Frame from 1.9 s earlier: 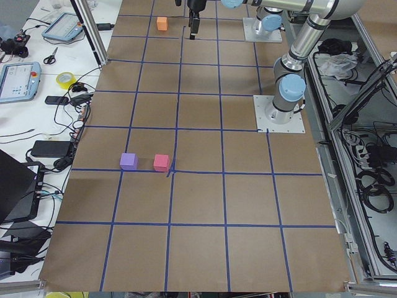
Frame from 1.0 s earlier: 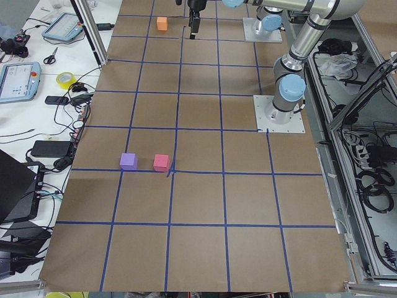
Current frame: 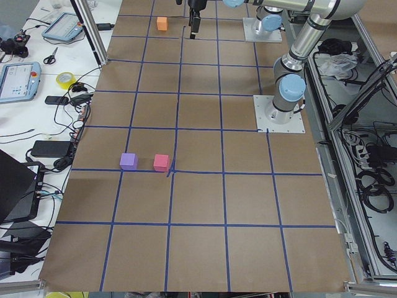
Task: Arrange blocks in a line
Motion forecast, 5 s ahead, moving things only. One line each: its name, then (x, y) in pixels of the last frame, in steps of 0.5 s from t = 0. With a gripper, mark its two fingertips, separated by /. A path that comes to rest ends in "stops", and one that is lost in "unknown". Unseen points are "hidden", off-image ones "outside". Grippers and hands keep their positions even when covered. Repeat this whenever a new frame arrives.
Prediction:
orange block: (162, 24) (162, 24) (162, 24) (162, 24) (162, 24) (162, 24) (162, 24) (161, 24) (159, 28) (159, 42) (160, 52)
robot's right gripper: outside outside (174, 2)/outside (166, 15)/(167, 6) (161, 25)/(163, 17) (162, 28)/(163, 19) (163, 30)/(164, 21) (162, 31)/(163, 26) (159, 32)/(161, 27) (159, 46)/(162, 41) (162, 61)/(164, 55)

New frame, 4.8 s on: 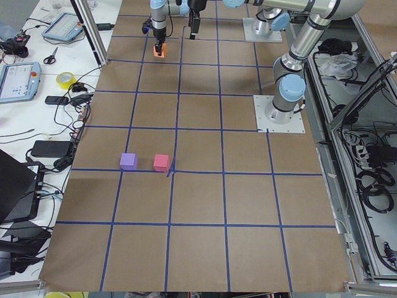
orange block: (159, 50) (162, 56) (164, 61) (164, 62) (164, 63) (164, 63) (164, 63) (164, 63) (164, 63) (164, 63) (156, 65)
robot's left gripper: (192, 40)/(190, 28) (192, 40)/(190, 29) (192, 41)/(190, 30) (181, 49)/(179, 37) (166, 65)/(166, 53) (163, 61)/(163, 51) (162, 57)/(165, 47) (162, 64)/(165, 55) (162, 68)/(165, 59) (163, 69)/(165, 62) (157, 69)/(158, 63)
robot's right gripper: (160, 57)/(163, 51) (164, 65)/(166, 60) (165, 69)/(166, 62) (164, 67)/(166, 58) (161, 37)/(163, 29) (177, 1)/outside outside stops

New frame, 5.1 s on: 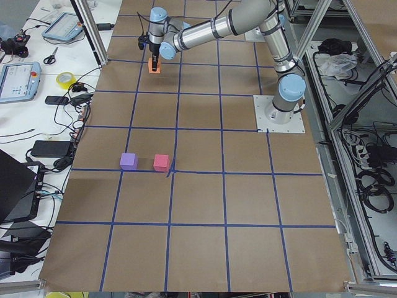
orange block: (154, 66) (148, 91) (142, 117) (145, 150) (146, 154) (147, 158) (146, 160) stops
robot's left gripper: (154, 71)/(155, 66) (145, 99)/(143, 92) (143, 129)/(143, 121) (146, 156)/(145, 147) (142, 164)/(142, 154) (148, 163)/(148, 153) (145, 166)/(147, 156) (143, 167)/(145, 157) (143, 169)/(145, 159) (144, 169)/(146, 159) (142, 170)/(145, 154)

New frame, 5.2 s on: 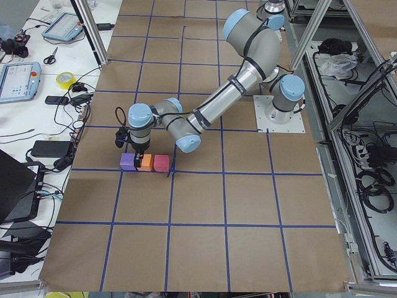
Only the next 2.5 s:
robot's left gripper: (139, 165)/(143, 149) (155, 133)/(157, 116) (170, 76)/(169, 61) (176, 41)/(174, 30) (178, 38)/(178, 26) (179, 37)/(179, 26)

